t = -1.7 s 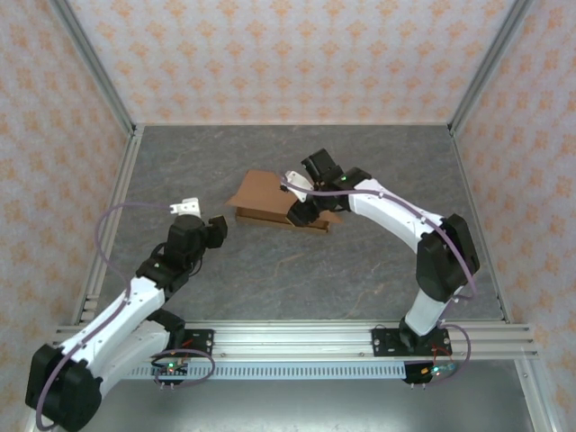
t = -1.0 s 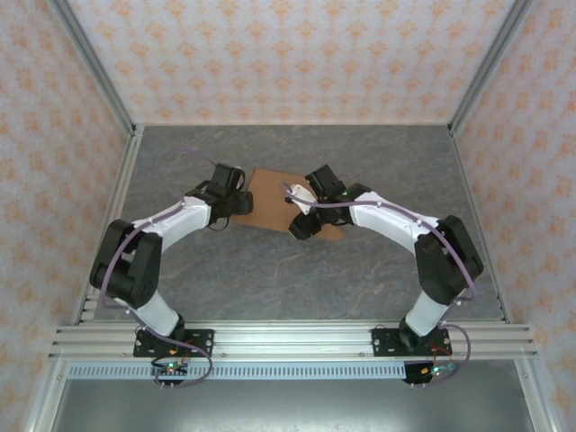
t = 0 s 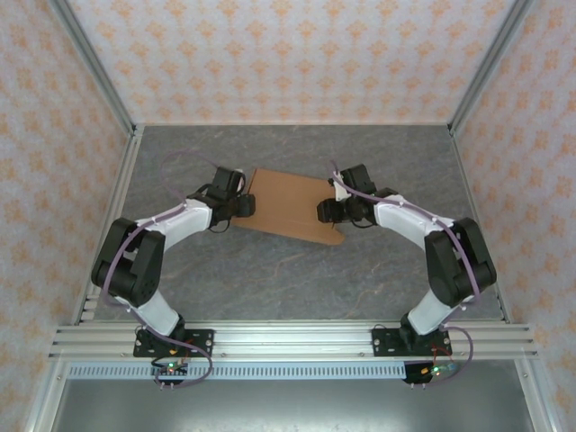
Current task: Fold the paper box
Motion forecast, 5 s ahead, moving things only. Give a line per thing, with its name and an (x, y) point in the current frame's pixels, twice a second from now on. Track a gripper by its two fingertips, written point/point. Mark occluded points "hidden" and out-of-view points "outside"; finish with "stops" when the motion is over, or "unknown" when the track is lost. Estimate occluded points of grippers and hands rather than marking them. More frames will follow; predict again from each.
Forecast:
robot's left gripper: (233, 203)/(249, 203) (222, 199)/(243, 195) (233, 207)/(253, 202) (238, 208)/(256, 202) (238, 208)/(257, 203) (233, 200)/(255, 197) (240, 205)/(260, 202) (234, 206)/(255, 203) (243, 211)/(263, 209) (240, 209)/(259, 206) (240, 217)/(259, 216)
robot's right gripper: (321, 214)/(334, 212) (338, 204)/(357, 205) (335, 210)/(356, 216) (327, 215)/(347, 223) (325, 217)/(344, 225) (326, 214)/(346, 221) (321, 213)/(339, 221) (322, 211)/(342, 217) (317, 214)/(336, 220) (318, 211)/(337, 214) (319, 205)/(338, 210)

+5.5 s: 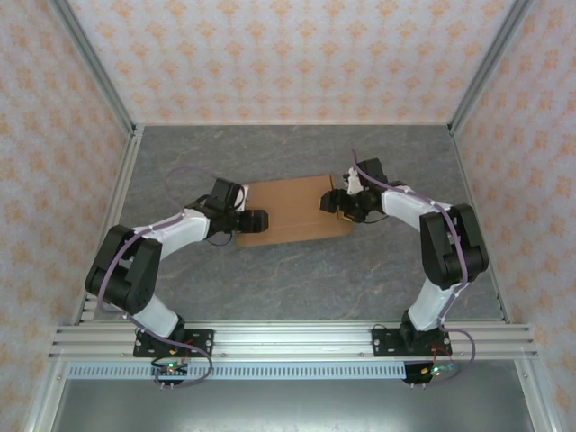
brown cardboard box: (291, 210) (291, 211) (291, 211) (291, 211) (291, 210) (292, 210) (292, 210) (290, 207) (286, 208) (278, 216) (270, 223)
robot's left gripper: (244, 223)/(265, 223) (225, 208)/(252, 212) (275, 219)/(284, 245) (289, 227)/(288, 246) (293, 233)/(292, 243) (291, 235)/(291, 237) (290, 224)/(290, 225) (288, 208)/(288, 209) (271, 199)/(271, 200) (265, 207)/(266, 207) (268, 205)/(268, 205)
robot's right gripper: (322, 208)/(339, 214) (338, 202)/(360, 207) (348, 206)/(371, 212) (349, 205)/(372, 211) (348, 205)/(371, 211) (348, 205)/(371, 211) (352, 193)/(375, 199) (361, 175)/(386, 182) (365, 173)/(389, 176) (341, 190)/(359, 184) (326, 199)/(337, 191)

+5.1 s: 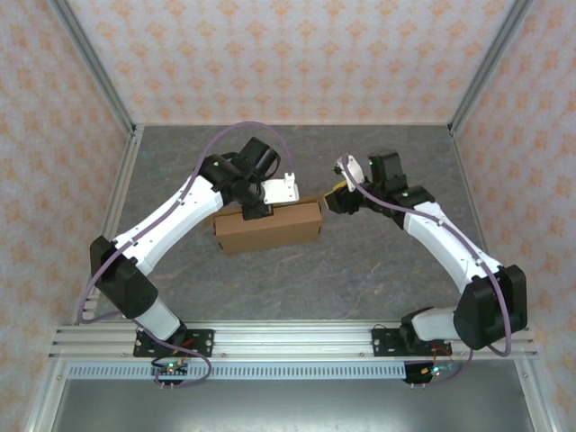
brown cardboard box: (268, 225) (268, 225) (271, 224) (277, 221) (281, 217) (283, 215) (285, 214) (285, 213) (284, 211) stops
robot's left gripper: (268, 205)/(268, 205) (268, 204)/(268, 205) (269, 201)/(270, 203) (271, 193)/(276, 204) (257, 177)/(272, 191) (217, 200)/(235, 205) (224, 210)/(229, 212) (221, 207)/(229, 209) (226, 208)/(227, 208) (229, 206)/(230, 206) (230, 203)/(231, 203)
robot's right gripper: (326, 198)/(335, 191) (325, 198)/(328, 194) (325, 195)/(326, 195) (330, 188)/(330, 188) (334, 186)/(334, 186) stops

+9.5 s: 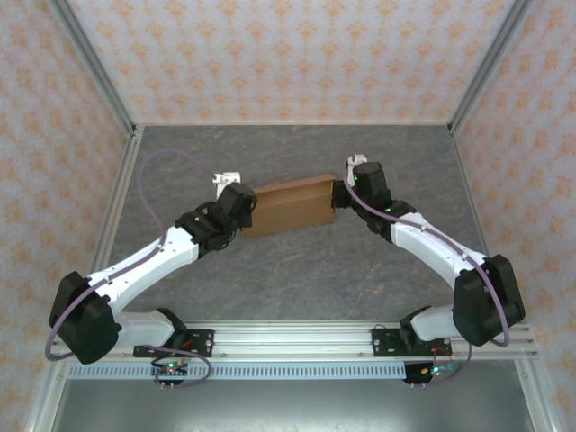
brown cardboard box: (287, 206) (283, 211) (289, 211) (292, 205) (294, 198) (294, 195) (293, 198) (291, 200) stops
robot's left gripper: (235, 204)/(236, 204) (222, 209)/(236, 209) (228, 215)/(243, 216) (222, 204)/(244, 208) (272, 154)/(288, 158) (275, 166)/(284, 169) (271, 177)/(280, 180) (268, 180)/(277, 182) (268, 180)/(277, 182) (266, 181)/(276, 183) (263, 185)/(274, 187)
robot's right gripper: (336, 185)/(337, 185) (337, 187)/(337, 187) (340, 187)/(340, 187) (345, 186)/(345, 186) (345, 187)/(345, 187) (345, 187)/(345, 187) (343, 187)/(346, 187) (341, 191)/(355, 191) (341, 176)/(356, 178) (334, 178)/(347, 182) (331, 181)/(343, 184)

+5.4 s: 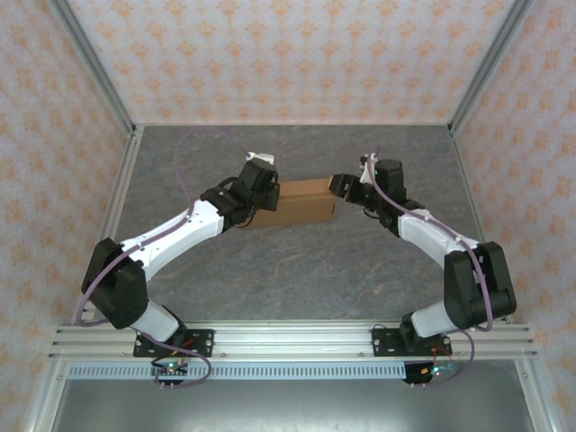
brown cardboard box: (287, 203) (286, 203) (285, 203) (285, 203) (285, 203) (284, 202) (284, 201) (284, 202) (287, 208) (289, 230) (289, 231)
robot's left gripper: (262, 187)/(272, 189) (238, 180)/(257, 180) (220, 200)/(238, 191) (229, 201)/(238, 195) (219, 203)/(233, 194) (220, 200)/(233, 192) (221, 200)/(233, 193) (219, 204)/(231, 197) (222, 215)/(235, 208) (217, 240)/(230, 233) (226, 252)/(240, 243)
robot's right gripper: (331, 182)/(342, 186) (332, 183)/(342, 187) (332, 183)/(342, 187) (333, 183)/(342, 187) (331, 183)/(340, 187) (329, 183)/(339, 188) (331, 184)/(337, 189) (332, 183)/(336, 186) (334, 192)/(340, 195) (338, 216)/(345, 219) (331, 220)/(343, 224)

